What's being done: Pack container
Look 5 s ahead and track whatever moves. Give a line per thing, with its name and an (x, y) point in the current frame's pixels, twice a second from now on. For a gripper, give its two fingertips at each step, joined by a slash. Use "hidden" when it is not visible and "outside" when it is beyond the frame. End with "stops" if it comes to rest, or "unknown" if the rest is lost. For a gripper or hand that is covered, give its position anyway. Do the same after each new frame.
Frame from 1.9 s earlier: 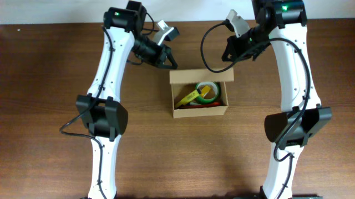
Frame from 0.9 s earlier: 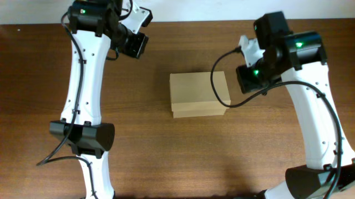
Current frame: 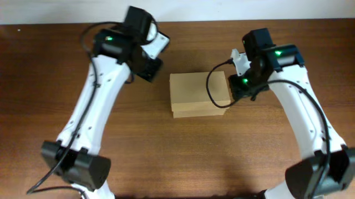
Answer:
robot's left gripper: (153, 71)/(153, 71) (168, 79)/(168, 79) (169, 93)/(169, 93) (174, 97)/(174, 97) (175, 105)/(175, 105) (175, 105)/(175, 105) (169, 68)/(169, 68) (111, 32)/(114, 32) (75, 31)/(97, 34) (69, 33)/(101, 37) (69, 33)/(101, 37)
robot's right gripper: (234, 92)/(234, 92) (229, 91)/(229, 91) (228, 90)/(228, 90) (224, 92)/(224, 92) (224, 101)/(224, 101) (223, 103)/(223, 103) (231, 70)/(231, 70) (276, 53)/(276, 53) (301, 57)/(307, 58) (288, 55)/(320, 60) (288, 55)/(320, 60)

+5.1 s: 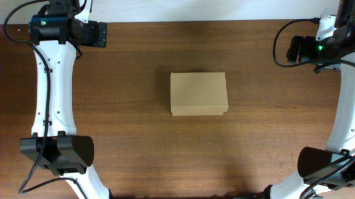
robot's left gripper: (69, 33)/(101, 37) (69, 33)/(101, 37) (69, 33)/(101, 37) (69, 33)/(101, 36) (69, 33)/(101, 36) (69, 33)/(101, 36) (69, 33)/(101, 36) (69, 33)/(101, 36) (69, 33)/(101, 36) (44, 21)/(85, 23) (58, 73)/(98, 73)
robot's right gripper: (288, 55)/(320, 60) (290, 47)/(322, 52) outside (274, 44)/(311, 40) (264, 107)/(298, 102) (260, 110)/(292, 108) (258, 113)/(288, 111) (250, 119)/(278, 119) stops

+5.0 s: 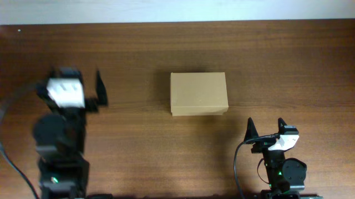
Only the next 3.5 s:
robot's left gripper: (58, 73)/(98, 73) (92, 111)/(124, 117) (95, 117)/(127, 123) (99, 120)/(129, 126) stops

